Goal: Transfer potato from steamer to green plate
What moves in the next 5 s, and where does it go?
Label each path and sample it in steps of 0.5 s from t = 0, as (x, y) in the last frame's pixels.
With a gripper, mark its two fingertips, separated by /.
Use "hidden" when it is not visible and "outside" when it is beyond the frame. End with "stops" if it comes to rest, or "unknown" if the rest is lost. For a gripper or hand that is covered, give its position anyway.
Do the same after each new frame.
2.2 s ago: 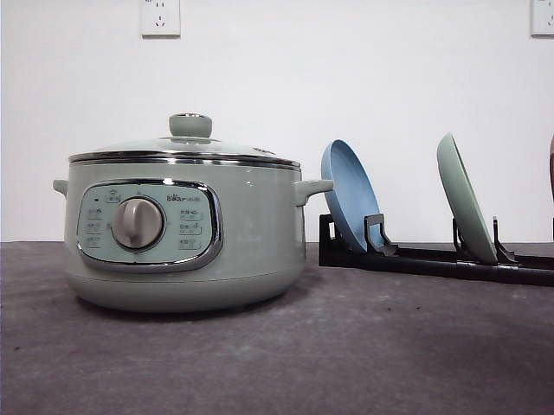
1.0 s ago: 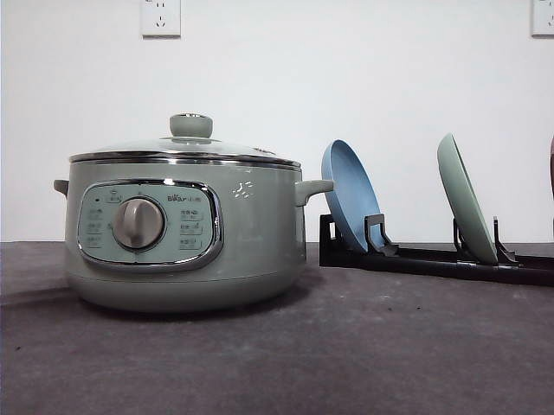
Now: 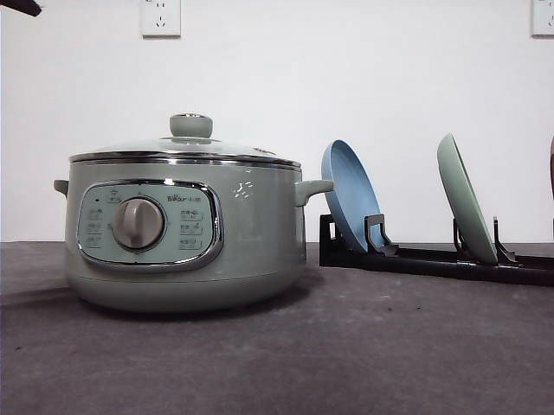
green plate: (467, 200) (467, 200) (467, 200) (467, 200) (467, 200) (466, 200) (463, 171) (470, 82) (497, 28) (493, 104) (475, 234)
robot's left gripper: (75, 19)/outside (75, 19)/outside (75, 20)/outside (72, 24)/outside (72, 25)/outside (72, 25)/outside (71, 27)/outside stops
robot's right gripper: outside outside (425, 44)/(465, 70) (422, 128)/(452, 144) (427, 134)/(440, 141) (430, 140)/(436, 143) (427, 136)/(428, 136) outside outside (443, 45)/(444, 45) (413, 228)/(413, 228)

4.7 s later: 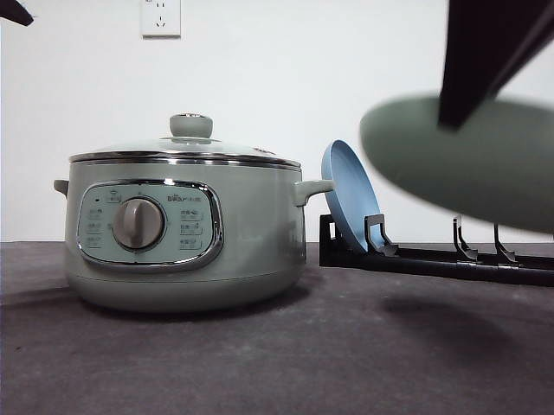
green plate: (480, 164) (473, 279) (476, 326) (477, 335) stops
robot's left gripper: (69, 29)/outside (69, 29)/outside (69, 29)/outside (68, 30)/outside (68, 30)/outside (70, 32)/outside (121, 50)/(171, 19) (192, 106)/(239, 87) (200, 147)/(246, 134) (203, 151)/(243, 140) (208, 157)/(238, 150)
robot's right gripper: (432, 123)/(432, 123) (414, 295)/(414, 294) (389, 348)/(402, 336) (361, 219)/(416, 217) outside/(487, 31) outside stops

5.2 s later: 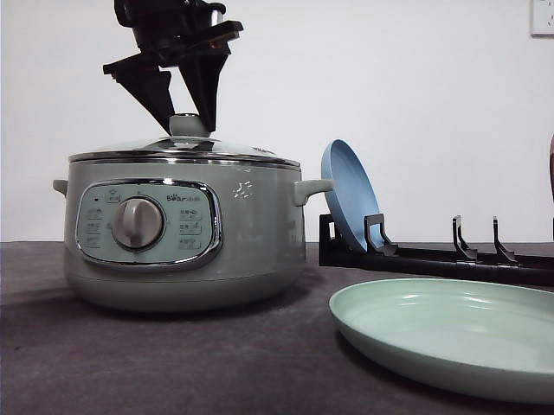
glass steamer lid: (186, 147) (188, 131) (182, 79) (136, 44) (65, 52) (9, 59) (9, 59) (11, 58) (14, 58) (14, 62) (12, 73)
robot's left gripper: (215, 156)/(228, 153) (221, 149)/(221, 149) (215, 62)/(215, 62) (159, 39)/(159, 39) (48, 50)/(48, 50) (26, 50)/(26, 50) (26, 50)/(26, 50) (29, 50)/(29, 50) (33, 50)/(33, 50) (33, 52)/(33, 52) (32, 65)/(32, 65)
robot's right gripper: outside outside outside outside outside outside (209, 32)/(252, 74) (154, 143)/(199, 161) (149, 193)/(193, 202) (144, 229)/(179, 231) (164, 204)/(180, 206)

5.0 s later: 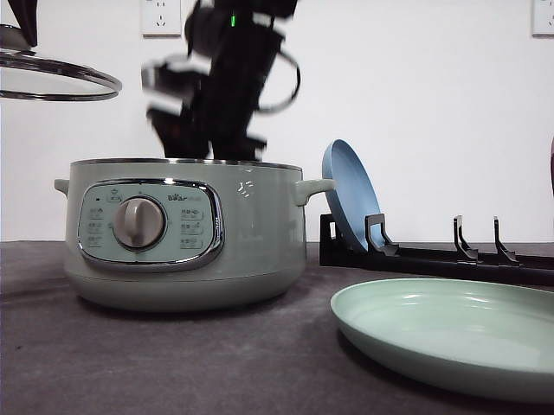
glass steamer lid: (12, 73) (11, 73) (10, 73) (10, 73) (10, 73) (10, 73) (10, 73) (34, 70) (91, 63) (147, 56) (176, 55)
orange-brown potato: hidden hidden hidden (507, 81) (487, 279) (478, 309) stops
robot's left gripper: (32, 65)/(32, 65) (31, 65)/(31, 65) (30, 65)/(30, 65) (30, 65)/(30, 65) (30, 65)/(30, 65) (30, 65)/(30, 65) (30, 65)/(30, 65) (36, 65)/(36, 65) (84, 63)/(84, 63) (183, 51)/(183, 51) (212, 48)/(212, 48)
robot's right gripper: (164, 215)/(180, 216) (241, 52)/(256, 58) outside (474, 155)/(498, 162) (451, 316)/(476, 319) (418, 320)/(469, 325) (409, 124)/(478, 148) outside outside outside outside

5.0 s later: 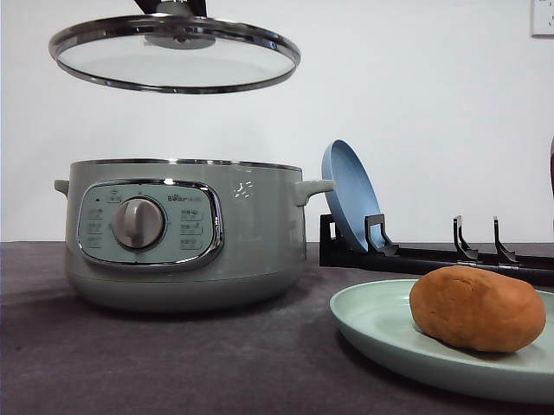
glass steamer lid: (175, 51) (188, 116) (187, 136) (177, 137) (186, 145) stops
robot's left gripper: (212, 48)/(212, 48) (226, 113)/(226, 113) (224, 136)/(224, 136) (216, 138)/(216, 138) (221, 152)/(221, 152) (223, 154)/(223, 154) (198, 159)/(249, 149) (178, 56)/(232, 35) outside outside outside

